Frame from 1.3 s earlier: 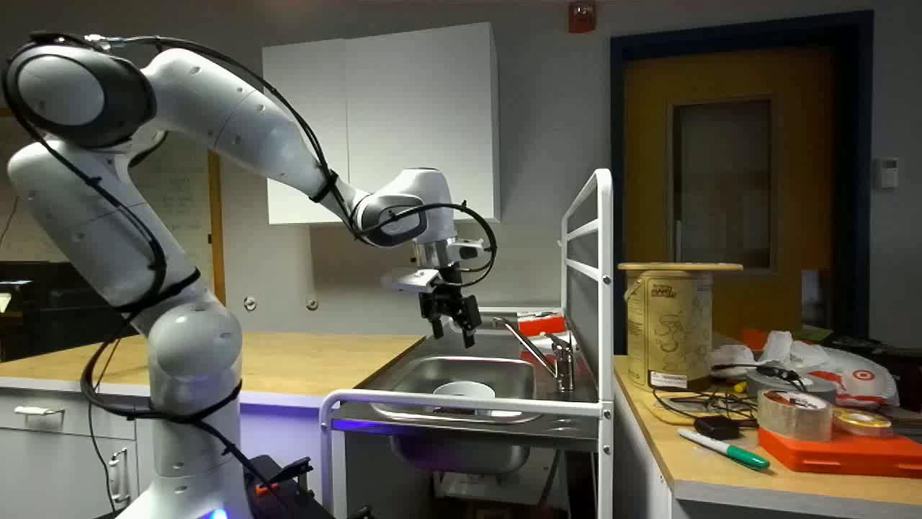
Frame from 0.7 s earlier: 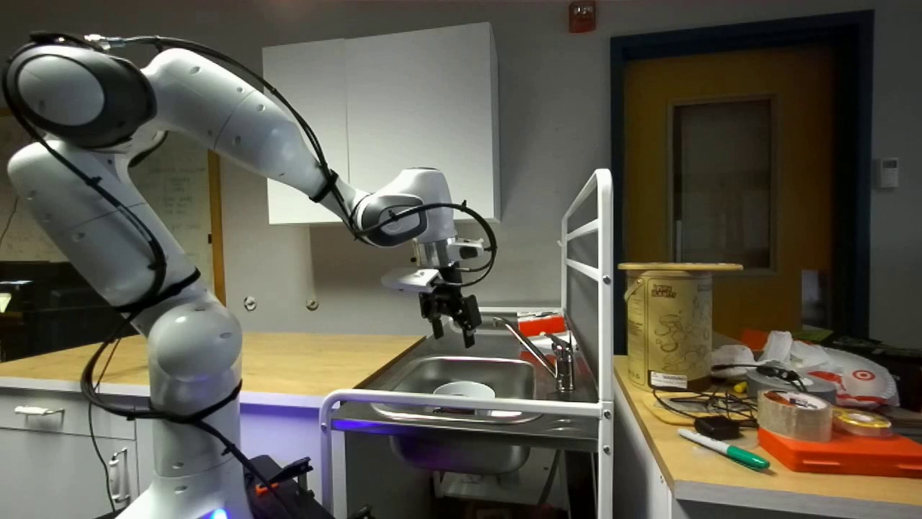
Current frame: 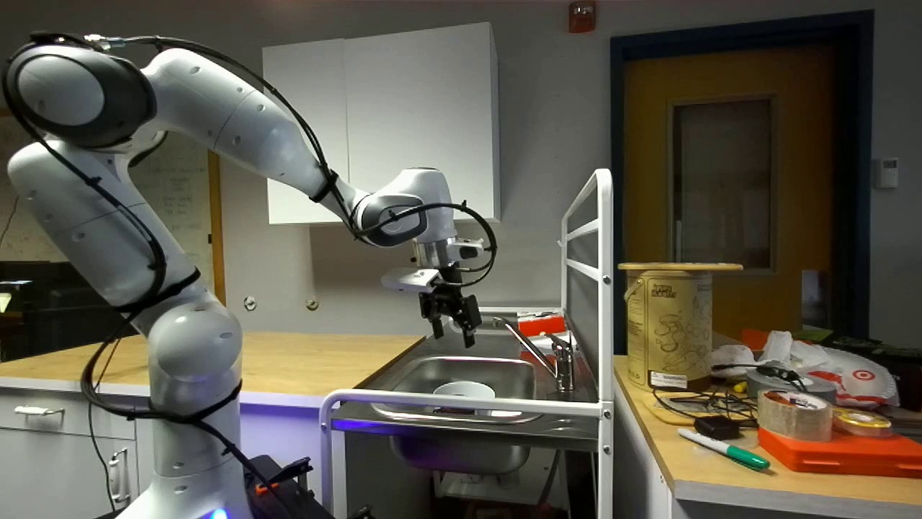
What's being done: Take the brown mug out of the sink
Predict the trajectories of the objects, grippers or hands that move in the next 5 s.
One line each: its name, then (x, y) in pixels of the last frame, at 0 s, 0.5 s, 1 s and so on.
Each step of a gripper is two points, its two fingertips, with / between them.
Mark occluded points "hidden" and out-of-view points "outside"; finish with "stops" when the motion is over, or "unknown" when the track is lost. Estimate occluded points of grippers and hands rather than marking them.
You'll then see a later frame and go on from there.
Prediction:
gripper: (470, 346)/(441, 338) (472, 354)/(443, 346) (485, 360)/(456, 354) (492, 379)/(465, 370) (477, 394)/(450, 384) (473, 423)/(444, 413) (466, 437)/(453, 432) (461, 437)/(459, 436) (468, 414)/(464, 413) (469, 387)/(464, 385) (468, 382)/(447, 375)

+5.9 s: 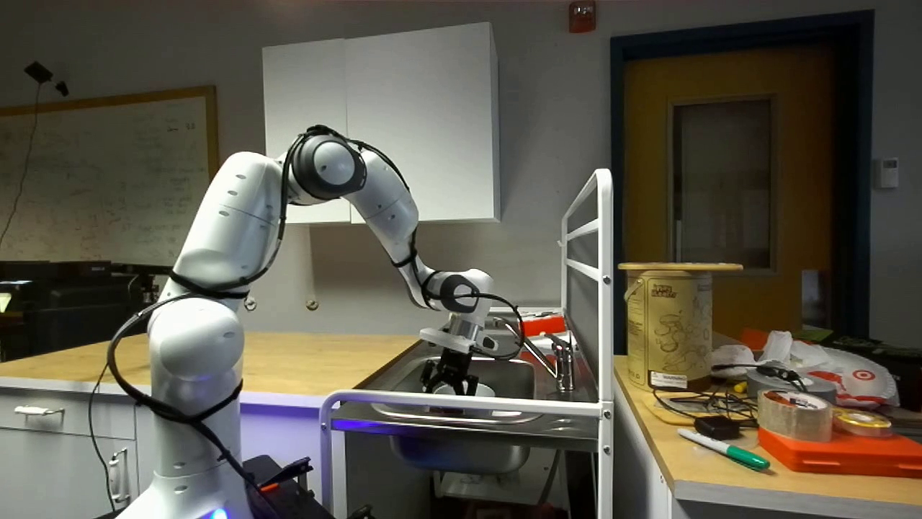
brown mug: (448, 414) (450, 415) (454, 418) (453, 413) (451, 398) (453, 377) (447, 361) (431, 348) (426, 335) (433, 331) (451, 334)
gripper: (454, 417)/(426, 404) (446, 425)/(433, 420) (444, 424)/(438, 422) (446, 414)/(441, 412) (447, 383)/(441, 382) (452, 360)/(446, 359) (447, 343)/(441, 342) (429, 329)/(424, 329) (423, 314)/(418, 314) (430, 313)/(425, 314) (460, 315)/(456, 315)

